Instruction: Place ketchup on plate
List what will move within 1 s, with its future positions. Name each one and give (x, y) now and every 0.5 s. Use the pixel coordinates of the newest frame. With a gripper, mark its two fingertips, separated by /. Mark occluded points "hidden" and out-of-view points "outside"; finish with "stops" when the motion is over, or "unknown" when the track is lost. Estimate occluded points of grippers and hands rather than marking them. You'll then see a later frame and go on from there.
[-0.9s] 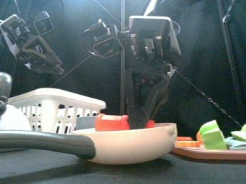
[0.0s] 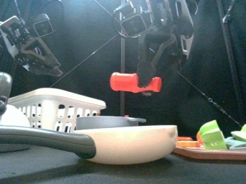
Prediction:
red ketchup bottle: (135, 83) (165, 102) (183, 112)
right gripper: (142, 87)/(147, 95) (165, 105)/(173, 110) (183, 116)/(193, 121)

